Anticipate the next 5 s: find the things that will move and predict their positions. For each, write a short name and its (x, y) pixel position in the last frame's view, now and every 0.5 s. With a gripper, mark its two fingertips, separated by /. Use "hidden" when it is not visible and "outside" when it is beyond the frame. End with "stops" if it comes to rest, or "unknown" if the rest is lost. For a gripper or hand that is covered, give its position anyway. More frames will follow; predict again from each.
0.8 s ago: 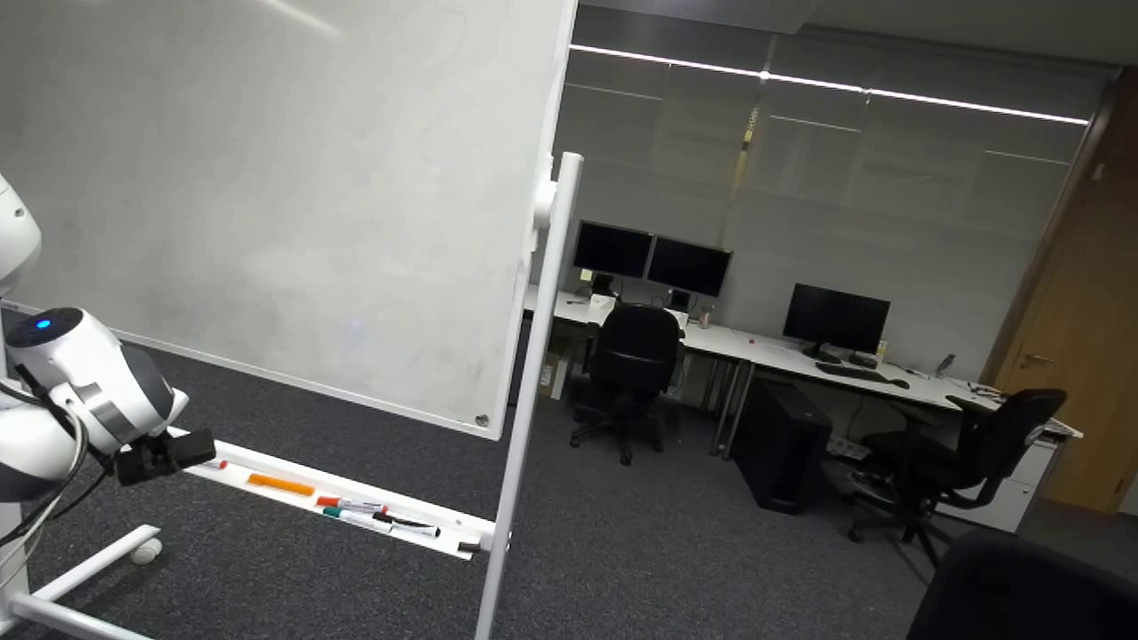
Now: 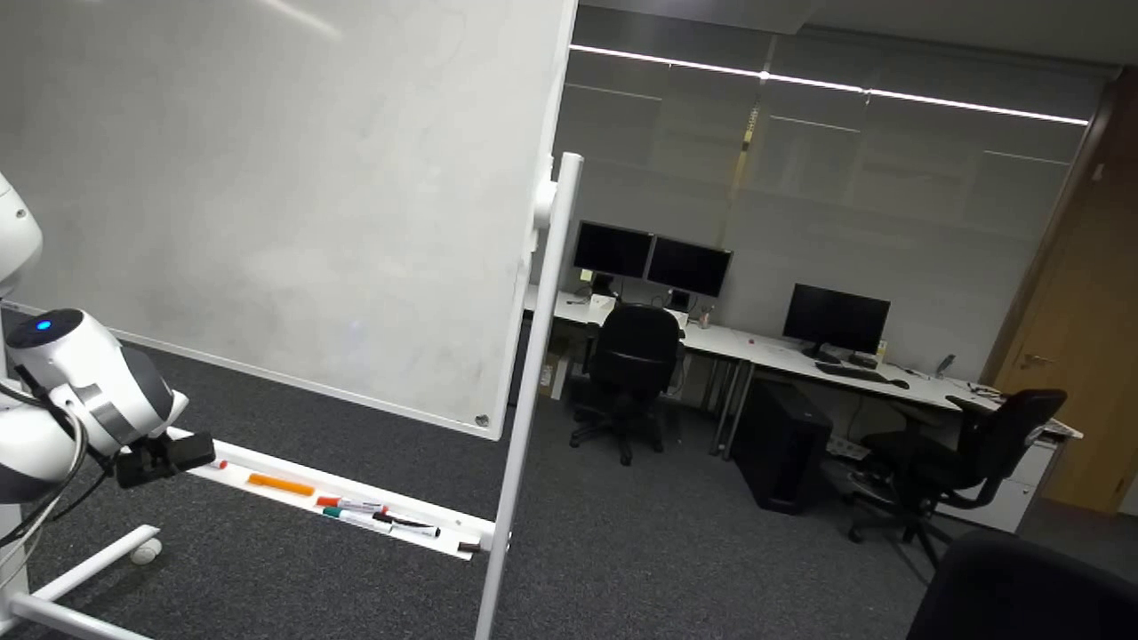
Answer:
black whiteboard eraser: (165, 459) (165, 459) (174, 461) (188, 463) (202, 465) (222, 462) (233, 454) (232, 451) (248, 456) (261, 461) (265, 467)
black robot gripper: (162, 473)/(167, 455) (162, 473)/(167, 455) (171, 475)/(176, 457) (183, 476)/(189, 458) (197, 477)/(204, 459) (216, 474)/(223, 457) (225, 465)/(236, 449) (222, 463)/(237, 447) (235, 467)/(254, 451) (248, 472)/(266, 456) (253, 478)/(270, 462)

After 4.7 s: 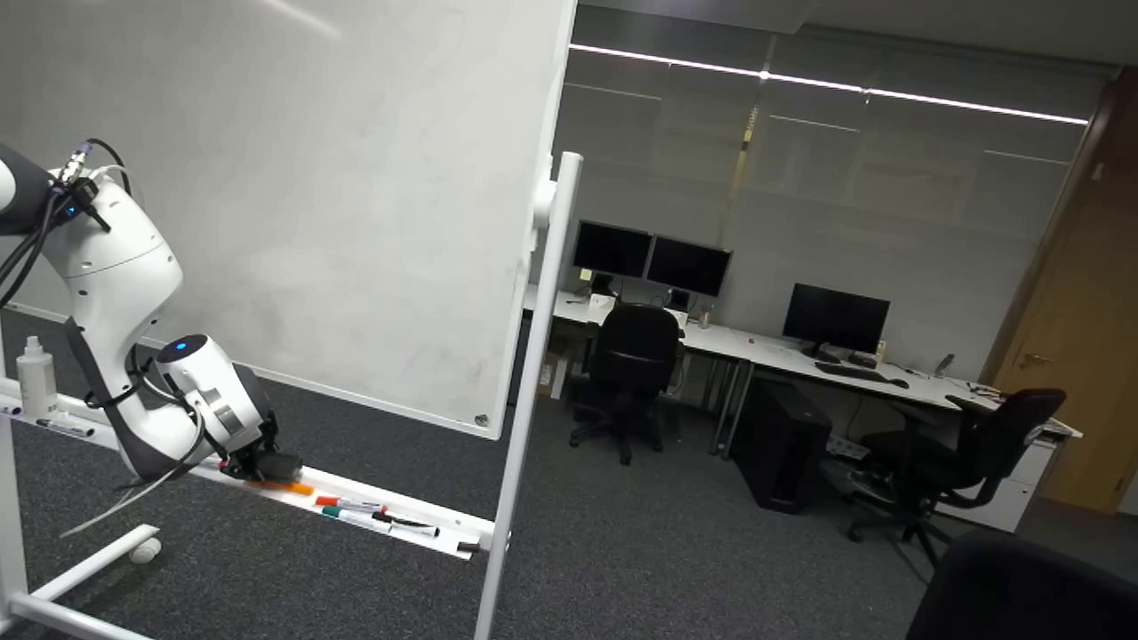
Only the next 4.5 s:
black robot gripper: (253, 476)/(270, 460) (253, 479)/(270, 463) (252, 483)/(272, 464) (248, 485)/(277, 448) (207, 499)/(235, 452) (151, 529)/(171, 485) (154, 528)/(167, 512) (176, 472)/(187, 463) (181, 434)/(192, 429) (181, 436)/(192, 430)

